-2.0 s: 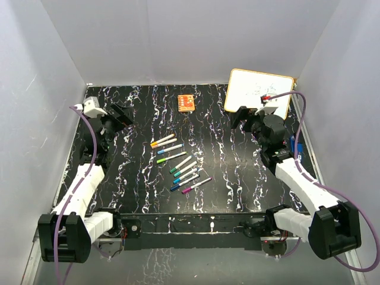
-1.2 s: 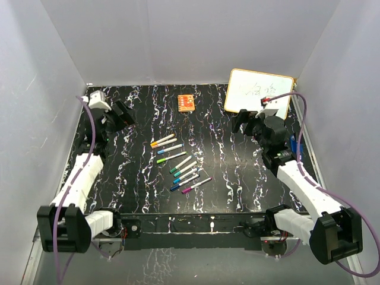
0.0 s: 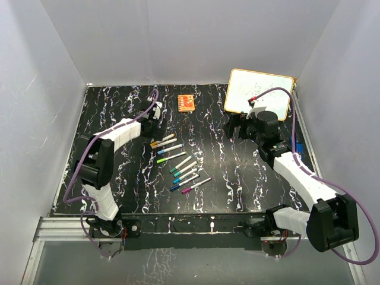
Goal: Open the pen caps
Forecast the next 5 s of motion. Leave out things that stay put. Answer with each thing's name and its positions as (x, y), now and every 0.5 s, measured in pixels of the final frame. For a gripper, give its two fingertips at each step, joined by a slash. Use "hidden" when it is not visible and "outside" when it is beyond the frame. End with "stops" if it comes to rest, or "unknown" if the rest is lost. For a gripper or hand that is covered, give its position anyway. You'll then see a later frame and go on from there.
white pen with yellow ends: (164, 139) (164, 139) (164, 139) (164, 139) (166, 138) (163, 130) (164, 128) (187, 122) (215, 126) (217, 126) (218, 124)
yellow pen cap: (153, 144) (153, 144) (153, 144) (153, 144) (156, 144) hidden hidden (183, 132) (210, 138) (211, 138) (213, 137)
left gripper: (151, 138)/(161, 137) (151, 141)/(161, 138) (153, 143)/(160, 145) (152, 144)/(158, 148) (155, 143)/(158, 146) (158, 139)/(161, 140) (159, 138)/(161, 139) (182, 135)/(182, 132) (208, 143)/(208, 139) (211, 143)/(211, 139) (213, 141)/(213, 138)
right gripper: (228, 138)/(223, 126) (228, 138)/(223, 126) (228, 138)/(223, 126) (228, 138)/(223, 126) (228, 138)/(223, 126) (228, 138)/(223, 126) (227, 138)/(222, 127) (220, 136)/(213, 127) (216, 132)/(209, 124) (216, 131)/(211, 126) (215, 129)/(213, 126)

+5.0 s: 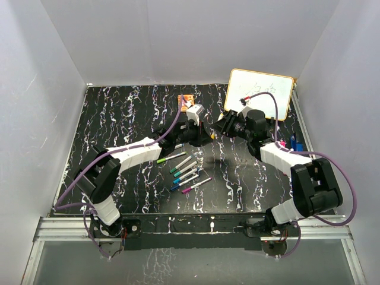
white pen with yellow ends: (218, 124) (218, 124) (218, 124) (219, 125) (222, 121) (236, 101) (229, 120) (226, 136) (221, 141) (218, 141) (203, 138)
yellow pen cap: (213, 137) hidden (213, 137) (213, 137) (214, 138) hidden hidden hidden hidden (151, 136) (151, 135)
left gripper: (213, 141)/(213, 138) (216, 142)/(214, 134) (218, 143)/(215, 135) (218, 144)/(216, 140) (215, 148)/(214, 145) (198, 157)/(198, 154) (167, 129)/(170, 126) (152, 136)/(155, 136) (149, 137)/(153, 136) (146, 135)/(154, 134) (140, 125)/(150, 124)
right gripper: (215, 129)/(213, 126) (215, 129)/(213, 126) (215, 129)/(213, 127) (215, 130)/(213, 127) (218, 125)/(216, 122) (229, 103)/(226, 99) (228, 121)/(225, 118) (227, 135)/(223, 134) (223, 138)/(219, 138) (221, 139)/(215, 138) (220, 141)/(211, 140)

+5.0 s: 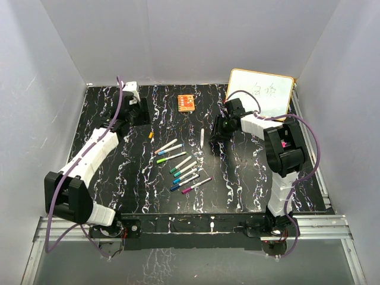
white pen with yellow ends: (202, 138) (187, 137) (183, 137) (183, 138) (185, 139) (185, 139) (189, 135) (196, 131) stops
left gripper: (140, 125)/(150, 123) (146, 132)/(155, 129) (148, 133)/(158, 129) (146, 135)/(154, 129) (146, 137)/(155, 132) (146, 137)/(155, 132) (150, 137)/(159, 130) (158, 140)/(167, 135) (160, 141)/(169, 141) (161, 144)/(170, 146) (162, 145)/(169, 147)
right gripper: (220, 141)/(211, 140) (219, 140)/(210, 138) (201, 130)/(192, 129) (189, 135)/(180, 134) (189, 136)/(181, 135) (187, 136)/(183, 136) (191, 134)/(187, 134) (199, 129)/(194, 129) (202, 128)/(195, 128) (211, 125)/(202, 123) (215, 125)/(208, 123)

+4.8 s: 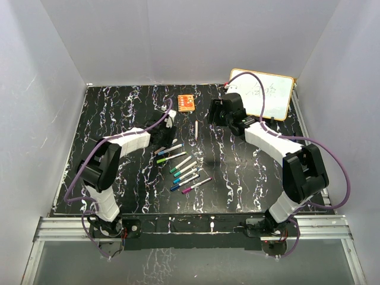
white pen with peach ends: (167, 145) (166, 144) (166, 142) (165, 129) (175, 120) (192, 127) (204, 131) (207, 131) (209, 133) (209, 132) (210, 130)
peach pen cap: (157, 151) (157, 151) (161, 151) (160, 141) (171, 132) (188, 138) (200, 143) (204, 143) (205, 145) hidden hidden
left gripper: (162, 145)/(170, 147) (163, 144)/(168, 146) (164, 143)/(167, 144) (163, 132)/(167, 133) (173, 124)/(176, 121) (193, 127)/(194, 124) (205, 130)/(205, 127) (208, 130)/(208, 126) (209, 133)/(207, 125) (211, 141)/(207, 131) (211, 145)/(207, 138)
right gripper: (216, 125)/(208, 123) (215, 126)/(207, 123) (217, 128)/(210, 124) (212, 128)/(203, 122) (209, 128)/(199, 122) (209, 127)/(198, 120) (211, 127)/(200, 120) (210, 125)/(204, 120) stops

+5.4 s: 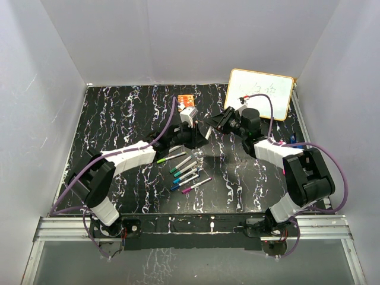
white pen with peach ends: (210, 129) (209, 129) (209, 129) (210, 128) (209, 126) (206, 121) (214, 110) (217, 121) (216, 131) (214, 138) (210, 137)
left gripper: (208, 143)/(207, 140) (208, 143)/(206, 140) (208, 143)/(207, 140) (209, 142)/(208, 139) (208, 141)/(206, 138) (201, 146)/(200, 144) (189, 149)/(190, 147) (168, 132)/(171, 131) (161, 134)/(164, 134) (156, 136)/(159, 136) (154, 135)/(162, 135)
right gripper: (210, 125)/(207, 121) (210, 125)/(206, 121) (210, 125)/(206, 121) (210, 126)/(207, 122) (210, 126)/(207, 123) (208, 120)/(205, 116) (216, 109)/(213, 106) (218, 120)/(215, 118) (218, 129)/(214, 128) (217, 135)/(212, 134) (214, 134)/(208, 133)

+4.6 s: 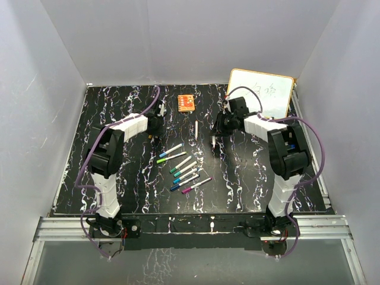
white pen with peach ends: (214, 138) (210, 137) (204, 135) stops
white pen with light blue cap: (171, 150) (171, 150) (171, 150) (171, 150) (171, 150) (171, 150) (171, 148) (172, 145) (180, 132) (193, 127) (201, 127)
left gripper: (156, 136)/(159, 136) (153, 135)/(162, 135) (151, 128)/(160, 128) (163, 145)/(173, 146) (164, 150)/(173, 152) (164, 151)/(172, 154) (166, 151)/(171, 153) (168, 149)/(171, 150) (176, 139)/(178, 137) (191, 133)/(192, 130) (201, 133)/(202, 130)
right gripper: (216, 135)/(211, 135) (213, 134)/(207, 132) (212, 133)/(204, 131) (212, 131)/(204, 129) (213, 123)/(205, 118) (213, 124)/(204, 118) (214, 124)/(205, 119) (214, 126)/(206, 120) (213, 129)/(203, 123) (212, 130)/(201, 124) (211, 129)/(200, 122)

